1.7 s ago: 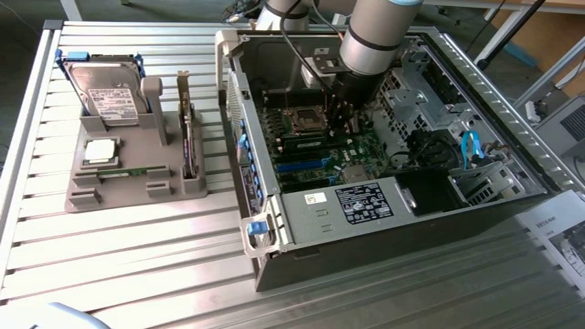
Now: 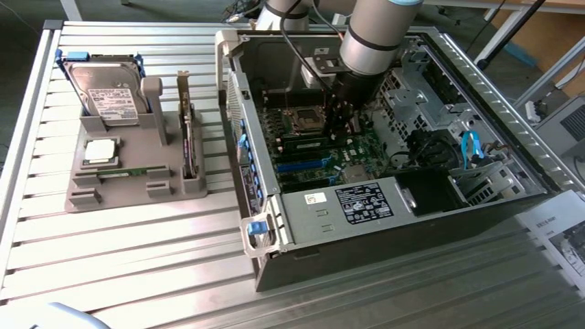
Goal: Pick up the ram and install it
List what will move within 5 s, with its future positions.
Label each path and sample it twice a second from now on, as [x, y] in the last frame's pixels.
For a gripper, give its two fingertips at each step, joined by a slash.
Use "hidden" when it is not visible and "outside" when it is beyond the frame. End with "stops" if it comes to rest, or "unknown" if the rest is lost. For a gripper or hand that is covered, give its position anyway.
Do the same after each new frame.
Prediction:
gripper: [327, 135]/[331, 144] [327, 135]/[331, 144] [327, 135]/[331, 143] [329, 132]/[332, 141] [330, 129]/[333, 138] [331, 126]/[335, 135] [332, 122]/[336, 131] [333, 120]/[338, 128] [335, 117]/[339, 126] [336, 113]/[340, 122] [337, 110]/[342, 119]

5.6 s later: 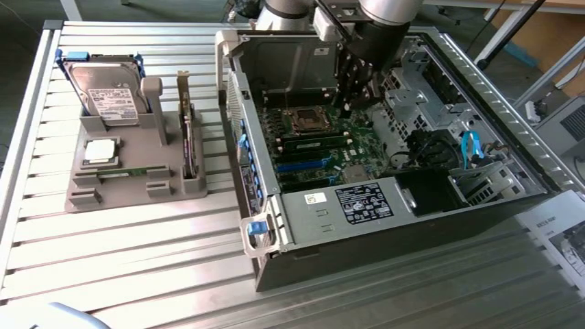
gripper: [339, 106]/[343, 115] [340, 103]/[345, 112] [342, 99]/[346, 108] [344, 94]/[348, 103] [345, 90]/[350, 99] [345, 90]/[350, 99] [345, 90]/[350, 99] [348, 94]/[348, 95] [348, 94]/[348, 94] [349, 94]/[349, 94] [354, 94]/[354, 94]

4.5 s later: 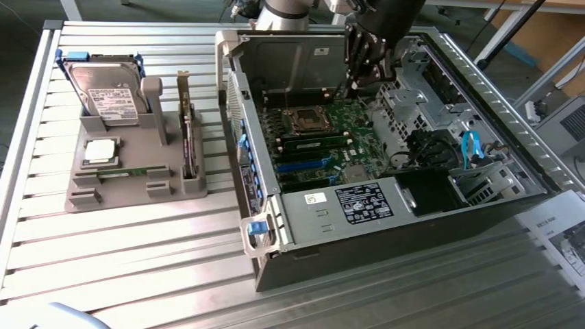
gripper: [349, 94]/[349, 94] [354, 94]/[354, 94] [359, 94]/[360, 94] [365, 94]/[365, 94] [369, 94]/[369, 94] [370, 94]/[370, 94] [370, 94]/[370, 94] [369, 96]/[369, 96] [367, 99]/[368, 100] [366, 102]/[366, 102] [365, 105]/[365, 105]

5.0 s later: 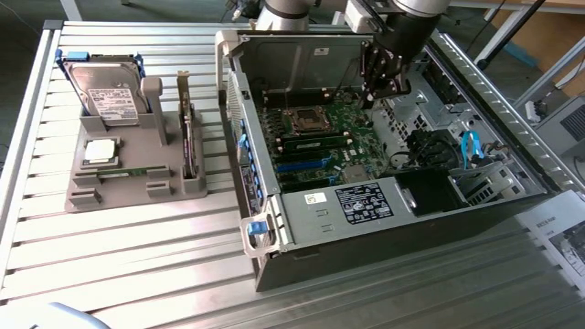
gripper: [365, 105]/[365, 105] [364, 107]/[364, 107] [363, 110]/[363, 110] [361, 112]/[361, 112] [360, 115]/[360, 115] [359, 117]/[359, 117] [358, 119]/[358, 119] [357, 121]/[357, 121] [356, 123]/[356, 123] stops

